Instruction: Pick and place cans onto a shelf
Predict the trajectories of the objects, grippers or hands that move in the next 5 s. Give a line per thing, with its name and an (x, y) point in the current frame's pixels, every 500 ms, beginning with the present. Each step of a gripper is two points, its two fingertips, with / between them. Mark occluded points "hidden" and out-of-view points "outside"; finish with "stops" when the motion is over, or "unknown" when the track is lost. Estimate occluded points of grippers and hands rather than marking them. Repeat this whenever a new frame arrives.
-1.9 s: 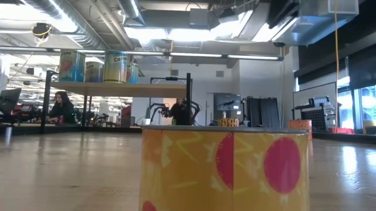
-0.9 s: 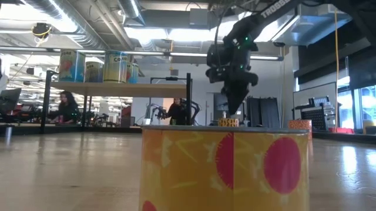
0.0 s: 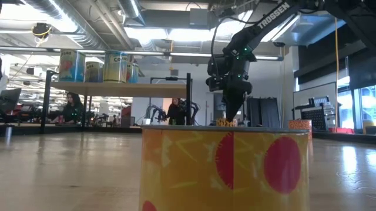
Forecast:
yellow can with dark pattern: (227, 128) (222, 128) (222, 128) (228, 120) (240, 84) (223, 32) (191, 32) (181, 53) (172, 74) (170, 75) (169, 75)
robot's right gripper: (228, 122)/(227, 122) (222, 121)/(222, 122) (221, 122)/(221, 122) (226, 113)/(226, 113) (239, 76)/(239, 76) (225, 23)/(225, 23) (193, 21)/(193, 21) (172, 55)/(172, 55) (171, 66)/(171, 66) stops

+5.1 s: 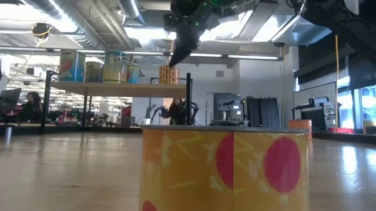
yellow can with dark pattern: (169, 76) (169, 76) (169, 76) (169, 76) (169, 76) (169, 76) (169, 76) (169, 76) (165, 77) (159, 79) (157, 80)
robot's left gripper: outside outside outside outside (178, 25)/(178, 25) (177, 58)/(177, 58) (174, 64)/(174, 64) (178, 70)/(178, 70) (175, 74)/(175, 74) (167, 76)/(167, 76) (166, 77)/(166, 77)
robot's right gripper: (170, 66)/(170, 66) (170, 52)/(170, 52) (189, 9)/(189, 9) outside outside outside outside outside outside outside outside

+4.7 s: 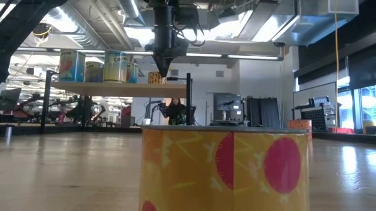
robot's left gripper: (165, 77)/(165, 77) (160, 76)/(160, 76) (155, 77)/(155, 77) (152, 78)/(152, 78) (151, 78)/(151, 78) (159, 63)/(159, 63) (158, 11)/(158, 11) outside outside outside outside
robot's right gripper: outside outside outside outside outside outside (261, 11)/(261, 11) (292, 38)/(292, 39) (299, 69)/(299, 70) (292, 99)/(294, 100) (292, 115)/(294, 114)

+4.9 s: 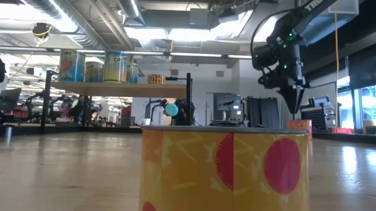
orange can with ring pattern: (300, 130) (300, 130) (300, 130) (294, 124) (269, 88) (222, 42) (187, 39) (176, 65) (173, 71) (168, 71) (166, 71)
robot's right gripper: (291, 113)/(294, 112) (293, 123)/(295, 122) (295, 126)/(296, 126) (291, 124)/(291, 124) (266, 84)/(266, 84) (224, 31)/(224, 31) (188, 31)/(188, 31) (175, 61)/(175, 61) (176, 67)/(176, 67) (171, 64)/(171, 64) (165, 60)/(165, 60)

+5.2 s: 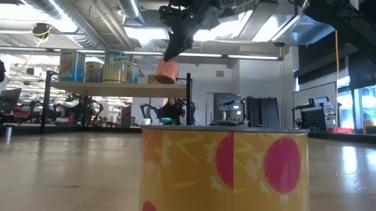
orange can with ring pattern: (167, 71) (167, 73) (167, 74) (165, 75) (159, 75) (156, 75) stops
robot's left gripper: outside outside outside outside outside outside outside outside outside (164, 11)/(161, 8) (191, 46)/(189, 44)
robot's right gripper: (165, 60)/(165, 60) (164, 59)/(165, 60) (169, 57)/(169, 58) (178, 66)/(178, 66) (173, 79)/(173, 79) (163, 77)/(163, 77) (173, 55)/(173, 55) (189, 22)/(189, 22) outside outside outside

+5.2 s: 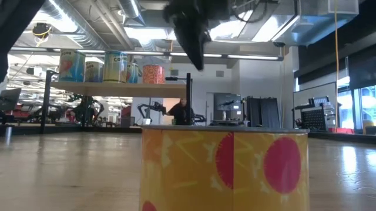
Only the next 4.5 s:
robot's left gripper: (199, 66)/(197, 65) (212, 97)/(212, 96) (214, 119)/(215, 119) (213, 119)/(216, 119) (213, 119)/(217, 119) (214, 119)/(218, 119) (213, 126)/(218, 126) stops

